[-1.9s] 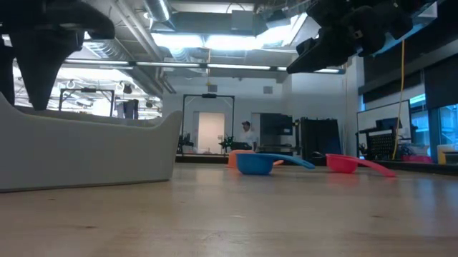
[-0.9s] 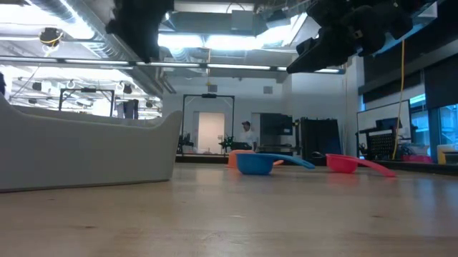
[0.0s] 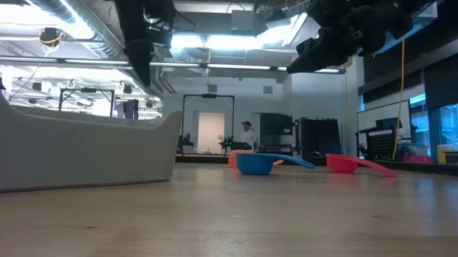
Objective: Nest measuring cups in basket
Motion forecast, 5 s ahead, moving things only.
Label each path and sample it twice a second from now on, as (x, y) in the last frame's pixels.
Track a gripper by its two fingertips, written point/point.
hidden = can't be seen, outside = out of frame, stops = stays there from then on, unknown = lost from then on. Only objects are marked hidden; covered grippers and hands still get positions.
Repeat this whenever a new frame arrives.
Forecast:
purple measuring cup: hidden hidden hidden hidden hidden hidden hidden (171, 91) (188, 24) (146, 0) (114, 32)
robot's left gripper: (149, 86)/(149, 87) (142, 113)/(141, 113) (140, 137)/(139, 137) (138, 149)/(137, 149) (135, 154)/(136, 154) (136, 153)/(137, 154) (146, 144)/(147, 144) (167, 93)/(168, 93) (175, 38)/(176, 37) (127, 4)/(130, 3) (37, 42)/(41, 42)

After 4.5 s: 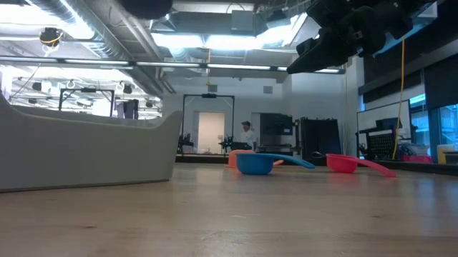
purple measuring cup: (146, 0) (114, 32) (82, 64) (50, 96) (47, 99) (44, 102) (43, 102) (43, 103) (44, 103) (48, 102) (57, 99)
yellow measuring cup: hidden hidden hidden (43, 137) (43, 137) (43, 137) (43, 137) (43, 137) (43, 137) (46, 137) (53, 137)
robot's left gripper: (127, 4)/(130, 3) (37, 42)/(41, 42) (21, 71)/(26, 71) (16, 91)/(25, 93) (1, 90)/(22, 95) (11, 83)/(36, 89) (50, 87)/(62, 92) (74, 96)/(76, 97) (67, 112)/(64, 112) (59, 127)/(57, 128) (65, 117)/(65, 117)

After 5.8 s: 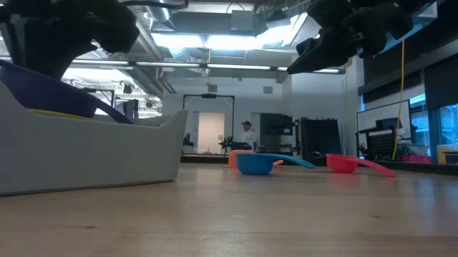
purple measuring cup: (50, 96) (55, 96) (54, 105) (52, 125) stops
robot's left gripper: (34, 105)/(34, 105) (24, 104)/(25, 104) (3, 100)/(13, 102) outside/(23, 103) (88, 61)/(101, 56) (136, 74)/(144, 71) (147, 80)/(152, 79) (148, 81)/(153, 80) (156, 83)/(157, 83) (190, 101)/(191, 100) (191, 104)/(193, 102)
robot's right gripper: (292, 72)/(288, 73) (292, 72)/(288, 73) (292, 72)/(288, 73) (292, 72)/(288, 73) (281, 66)/(279, 67) (282, 64)/(283, 66) (287, 68)/(289, 70) (289, 76)/(291, 78) (288, 105)/(291, 107) (297, 137)/(299, 140) (288, 154)/(291, 158)

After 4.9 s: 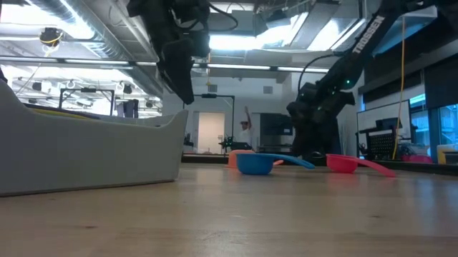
orange measuring cup: (245, 159) (245, 159) (244, 159) (243, 159) (240, 159) (242, 157) (244, 155) (244, 145) (242, 119) (235, 84) (219, 40)
robot's left gripper: (191, 104)/(192, 102) (191, 104)/(193, 102) (192, 104)/(193, 102) (192, 103)/(193, 102) (192, 103)/(194, 101) (192, 103)/(194, 101) (192, 103)/(194, 101) (192, 103)/(194, 101) (189, 102)/(190, 100) (185, 43)/(187, 34) (175, 2)/outside
robot's right gripper: (291, 153)/(294, 156) (282, 157)/(285, 161) (281, 158)/(283, 162) (277, 161)/(280, 164) (273, 160)/(276, 163) (274, 161)/(276, 163) (275, 163)/(275, 163) (272, 155)/(273, 155) (266, 128)/(266, 128) (253, 102)/(253, 102) (232, 65)/(232, 65)

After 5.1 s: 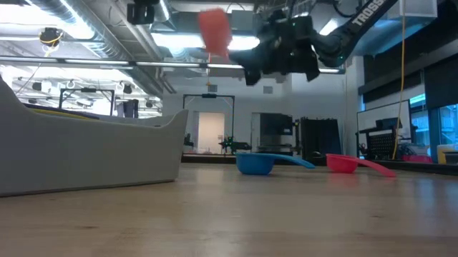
purple measuring cup: (52, 128) (52, 128) (52, 128) (52, 128) (52, 128) (52, 128) (52, 128) (52, 128) (48, 129) (41, 130) (27, 130)
orange measuring cup: (215, 31) (207, 10) (206, 0) (203, 0) (200, 1) (198, 2) (163, 9) (76, 27) (39, 46) (49, 64) (36, 83)
yellow measuring cup: (52, 136) (52, 136) (52, 136) (52, 136) (52, 136) (52, 136) (52, 136) (52, 136) (47, 137) (41, 137) (27, 137)
robot's left gripper: outside outside outside outside outside outside outside outside (22, 30)/(23, 30) (65, 54)/(65, 54) (45, 61)/(45, 61)
robot's right gripper: (229, 57)/(229, 57) (224, 29)/(224, 29) (224, 19)/(224, 19) (221, 17)/(221, 17) (221, 18)/(221, 18) (221, 18)/(220, 19) (249, 8)/(241, 17) (271, 19)/(262, 28) (270, 28)/(260, 37) stops

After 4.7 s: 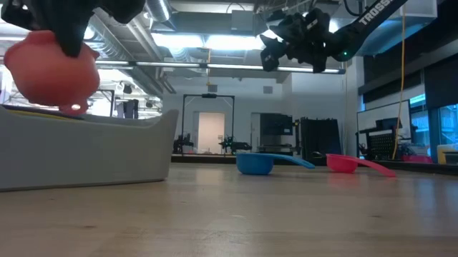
purple measuring cup: (39, 131) (19, 129) stops
orange measuring cup: (53, 71) (25, 91) (21, 91) (17, 117) (16, 123) stops
yellow measuring cup: (38, 138) (19, 136) stops
robot's left gripper: (67, 56)/(67, 56) (9, 78)/(9, 77) outside outside (150, 39)/(153, 22) (222, 58)/(221, 49) (242, 53)/(241, 47) stops
robot's right gripper: (270, 29)/(260, 37) (269, 31)/(260, 40) (270, 32)/(260, 40) (270, 32)/(260, 41) (287, 10)/(275, 20) (315, 9)/(307, 23) (330, 36)/(325, 49) (310, 79)/(308, 91) (301, 127)/(300, 138) (293, 152)/(293, 162) (289, 158)/(288, 169)

